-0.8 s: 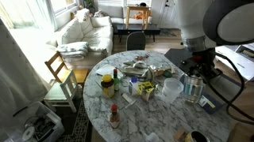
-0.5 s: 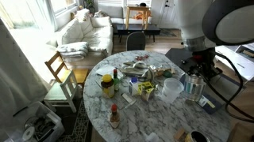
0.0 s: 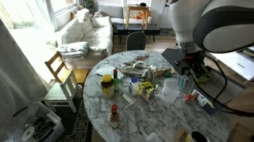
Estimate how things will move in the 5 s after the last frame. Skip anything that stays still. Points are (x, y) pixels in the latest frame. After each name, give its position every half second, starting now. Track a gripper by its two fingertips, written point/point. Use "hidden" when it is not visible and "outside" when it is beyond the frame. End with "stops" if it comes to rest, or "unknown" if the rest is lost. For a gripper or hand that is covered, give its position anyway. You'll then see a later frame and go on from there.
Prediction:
metal tin can: (186, 84) (180, 82) (176, 85) (173, 88) (172, 90) (172, 90) (172, 90) (172, 90) (171, 90) (167, 87) (155, 79)
translucent plastic tub: (172, 90) (172, 90) (172, 90) (172, 90) (172, 90) (172, 90) (172, 90) (172, 90) (171, 90) (166, 87) (155, 80)
gripper: (199, 76)/(198, 75) (191, 75)/(190, 74) (185, 77)/(184, 76) (186, 81)/(181, 74) (189, 80)/(181, 70) (188, 82)/(178, 73) (188, 87)/(175, 80) (187, 93)/(174, 87) (182, 95)/(177, 93) (180, 88)/(179, 88) (182, 76)/(181, 76)

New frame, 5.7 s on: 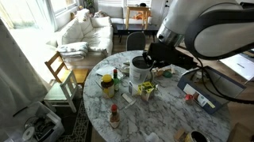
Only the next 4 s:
metal tin can: (140, 69) (129, 72) (125, 78) (126, 87) (123, 90) (121, 93) (120, 97) stops
translucent plastic tub: (139, 70) (128, 72) (124, 79) (126, 88) (123, 90) (121, 94) (120, 97) stops
gripper: (150, 70)/(150, 69) (138, 73)/(137, 72) (136, 76)/(135, 76) (136, 86)/(135, 86) (132, 88)/(131, 88) (131, 93)/(130, 93) (131, 94)/(127, 94) (132, 85)/(119, 85) (136, 67)/(120, 66)

